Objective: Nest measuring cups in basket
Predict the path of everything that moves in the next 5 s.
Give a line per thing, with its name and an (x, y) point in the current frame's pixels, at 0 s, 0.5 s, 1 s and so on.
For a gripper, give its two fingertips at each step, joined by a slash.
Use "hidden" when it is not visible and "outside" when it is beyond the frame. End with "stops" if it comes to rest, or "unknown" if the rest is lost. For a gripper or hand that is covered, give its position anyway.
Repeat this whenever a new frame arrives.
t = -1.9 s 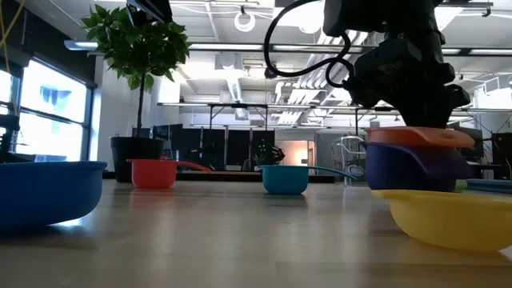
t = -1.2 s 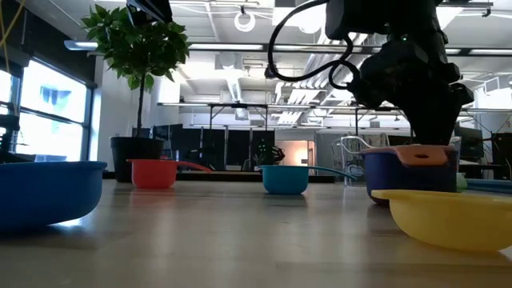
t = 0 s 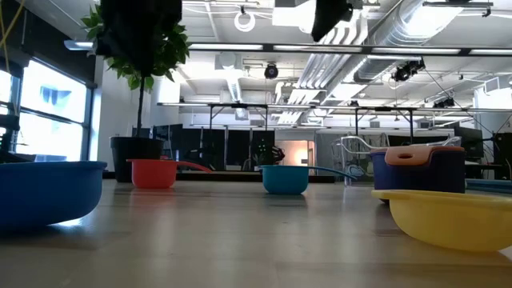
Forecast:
red measuring cup: (157, 173) (157, 173) (157, 173) (157, 173) (156, 173) (155, 173) (154, 173) (176, 154) (212, 88) (207, 61) (202, 34)
robot's left gripper: (148, 77)/(149, 76) (147, 100)/(147, 100) (152, 109)/(149, 108) (153, 134)/(148, 134) (142, 163)/(136, 164) (139, 169)/(135, 169) (139, 168)/(138, 168) (156, 150)/(156, 150) (191, 92)/(191, 92) (196, 52)/(195, 52) (179, 31)/(178, 31)
robot's right gripper: (314, 37)/(316, 41) (308, 34)/(309, 37) (305, 36)/(308, 39) (301, 34)/(304, 37) (301, 34)/(304, 37) (301, 34)/(304, 37) (301, 34)/(304, 37) (310, 30)/(314, 35) (337, 17)/(342, 23) (379, 25)/(382, 30) outside/(373, 11)

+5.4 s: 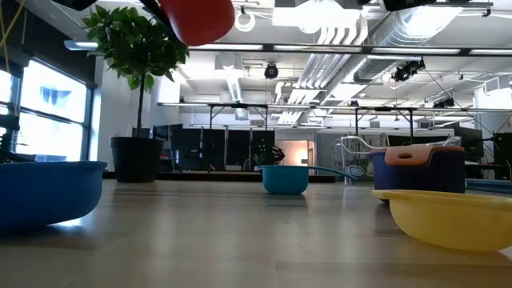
red measuring cup: (198, 12) (208, 9) (220, 10) (230, 10) (234, 10) (262, 19) (310, 34) (358, 50) (392, 61) (392, 75) (393, 86)
robot's left gripper: (178, 26)/(178, 27) (190, 21)/(189, 22) (194, 24)/(194, 25) (216, 22)/(215, 23) (216, 22)/(215, 23) (219, 22)/(214, 27) (228, 16)/(221, 23) (223, 19)/(218, 24) stops
robot's right gripper: outside/(358, 4) outside outside outside outside outside (296, 15)/(296, 15) (365, 39)/(365, 39) (394, 45)/(394, 45) (392, 50)/(392, 50) (391, 53)/(391, 53)

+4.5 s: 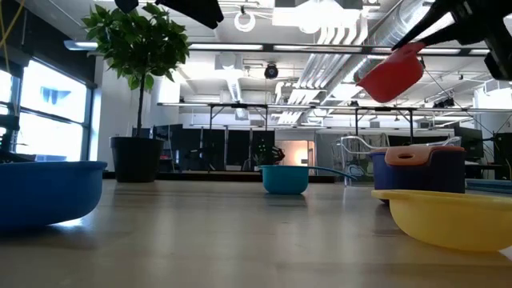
purple measuring cup: (418, 178) (418, 178) (418, 178) (418, 178) (418, 178) (418, 178) (409, 177) (402, 177) stops
orange measuring cup: (417, 168) (417, 168) (417, 168) (417, 168) (417, 168) (417, 168) (407, 169) (401, 169) stops
red measuring cup: (392, 75) (393, 86) (393, 90) (396, 96) (399, 93) (399, 102) (400, 128) (400, 137) (399, 141) (399, 147) (399, 153)
robot's right gripper: (392, 50)/(392, 50) (391, 53)/(391, 53) (398, 60)/(398, 60) (399, 67)/(399, 67) (405, 63)/(405, 63) (404, 71)/(404, 71) (406, 102)/(406, 102) (399, 112)/(400, 113) (393, 91)/(405, 111) (410, 78)/(427, 98) (424, 103)/(445, 122)

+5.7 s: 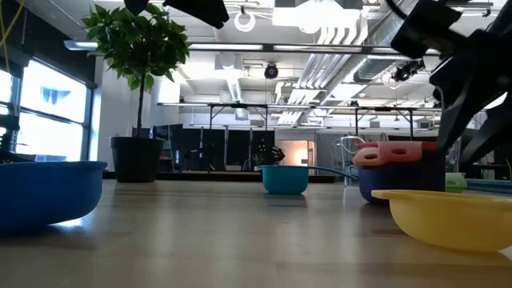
purple measuring cup: (401, 177) (400, 177) (398, 177) (398, 177) (398, 177) (398, 177) (398, 177) (398, 177) (391, 177) (385, 177) (378, 177)
orange measuring cup: (398, 169) (397, 169) (395, 169) (394, 169) (394, 169) (394, 169) (394, 169) (394, 169) (388, 169) (382, 170) (376, 170)
red measuring cup: (399, 161) (397, 161) (394, 161) (393, 161) (393, 161) (393, 161) (393, 161) (393, 161) (387, 162) (381, 163) (375, 163)
robot's left gripper: (228, 20)/(224, 25) (229, 20)/(225, 26) (232, 43)/(228, 45) (256, 76)/(254, 76) (286, 95)/(289, 91) (296, 129)/(300, 126) (305, 160)/(310, 157) (313, 158)/(318, 155) (320, 171)/(326, 169) (331, 170)/(337, 167) (318, 179)/(323, 177)
robot's right gripper: (443, 153)/(460, 163) (423, 148)/(439, 158) (397, 154)/(412, 164) (387, 146)/(401, 156) (386, 145)/(400, 155) (383, 144)/(397, 155) (379, 145)/(393, 155) (388, 143)/(403, 154) (393, 152)/(408, 162) (381, 156)/(395, 165) (373, 144)/(387, 154)

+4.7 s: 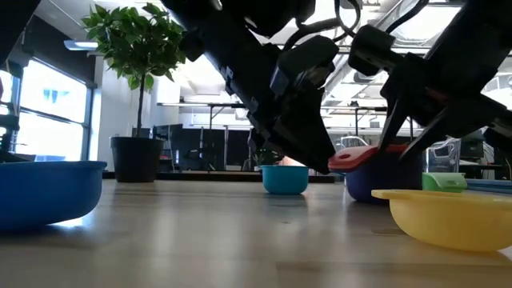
robot's left gripper: (330, 171)/(336, 168) (298, 173)/(301, 171) (255, 102)/(255, 100) (230, 42)/(231, 39) (206, 26)/(208, 23) (165, 33)/(168, 30) (143, 35)/(147, 33) stops
robot's right gripper: (375, 157)/(389, 166) (374, 125)/(389, 137) (312, 62)/(318, 75) (259, 41)/(262, 52) (249, 27)/(250, 36) outside/(263, 1) (260, 46)/(260, 51) (280, 86)/(280, 90) (280, 119)/(279, 124) (286, 157)/(284, 160) (284, 170)/(284, 170)

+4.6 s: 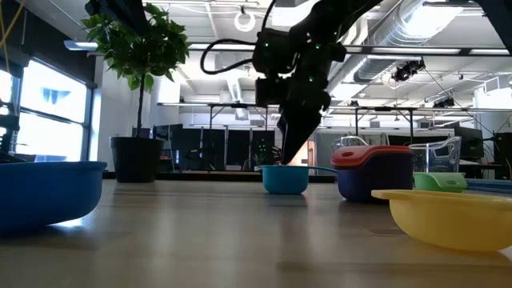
teal measuring cup: (288, 179) (288, 179) (282, 174) (269, 155) (296, 128) (327, 108) (356, 107) (371, 124) (371, 138) (375, 154) (375, 158)
robot's left gripper: (144, 35)/(148, 33) (144, 35)/(148, 33) (144, 35)/(147, 33) (144, 35)/(148, 33) (146, 34)/(149, 32) (153, 31)/(155, 30) stops
robot's right gripper: (286, 163)/(284, 164) (284, 170)/(284, 170) (285, 170)/(285, 170) (278, 150)/(278, 150) (302, 120)/(302, 120) (344, 101)/(344, 101) (388, 90)/(388, 90) (400, 112)/(400, 112) (400, 126)/(400, 126) (396, 129)/(407, 129) (380, 113)/(404, 115)

